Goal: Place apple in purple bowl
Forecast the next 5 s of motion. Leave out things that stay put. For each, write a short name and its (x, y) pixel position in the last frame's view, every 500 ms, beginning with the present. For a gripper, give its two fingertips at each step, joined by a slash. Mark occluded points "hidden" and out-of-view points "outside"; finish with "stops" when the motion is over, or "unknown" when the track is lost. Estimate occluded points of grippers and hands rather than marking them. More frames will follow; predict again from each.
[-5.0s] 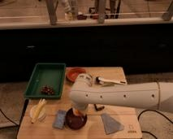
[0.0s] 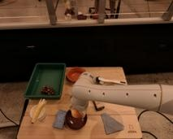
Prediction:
robot's right gripper: (77, 114)/(75, 113) (76, 114)/(75, 114) (77, 115)/(75, 114) (76, 115)/(75, 115) (76, 116)/(75, 115) (76, 116)/(74, 115) (76, 116)/(74, 115) (76, 117)/(75, 116) (76, 117)/(75, 117) stops

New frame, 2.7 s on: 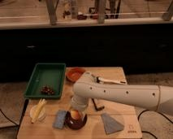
apple: (76, 114) (76, 115) (76, 115) (77, 115) (77, 116) (77, 116) (77, 116) (77, 116) (77, 117) (75, 117) (79, 118)
robot's right gripper: (76, 116)/(74, 115) (76, 116)/(74, 116) (76, 117)/(75, 116) (76, 117)/(75, 117) (76, 118)/(75, 117) (76, 118)/(75, 118) (76, 119)/(75, 118) (79, 120)/(72, 117) (86, 123)/(67, 114) (87, 124)/(67, 114) (88, 123)/(68, 114)

